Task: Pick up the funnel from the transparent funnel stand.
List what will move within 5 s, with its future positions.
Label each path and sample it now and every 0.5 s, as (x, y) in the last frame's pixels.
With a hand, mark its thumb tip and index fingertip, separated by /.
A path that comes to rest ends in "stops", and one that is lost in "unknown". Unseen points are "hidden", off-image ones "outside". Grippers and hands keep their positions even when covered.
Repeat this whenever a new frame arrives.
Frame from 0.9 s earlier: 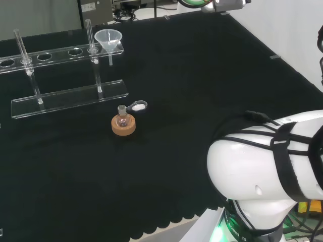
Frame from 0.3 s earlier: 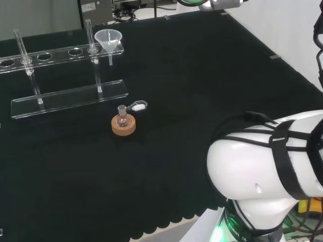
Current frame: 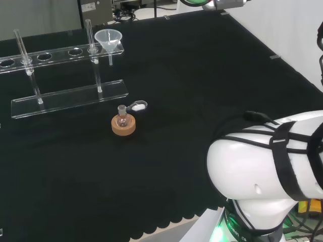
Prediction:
robot hand: outside outside outside outside (117, 18)/(118, 2) (111, 30)/(112, 7) (107, 40)/(105, 14) (106, 45)/(102, 18) (106, 47)/(102, 21) (107, 49)/(102, 23) (108, 51)/(102, 26)

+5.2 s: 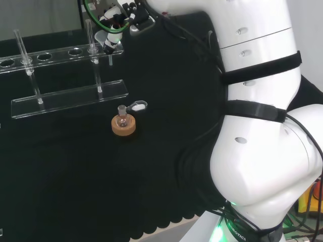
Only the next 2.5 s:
translucent plastic funnel: (108, 43) (108, 43) (108, 40) (107, 36) (106, 31) (107, 23)
robot hand: (108, 52)/(102, 27) (108, 53)/(102, 29) (108, 49)/(102, 25) (108, 45)/(102, 21) (108, 40)/(102, 16) (110, 33)/(103, 9)

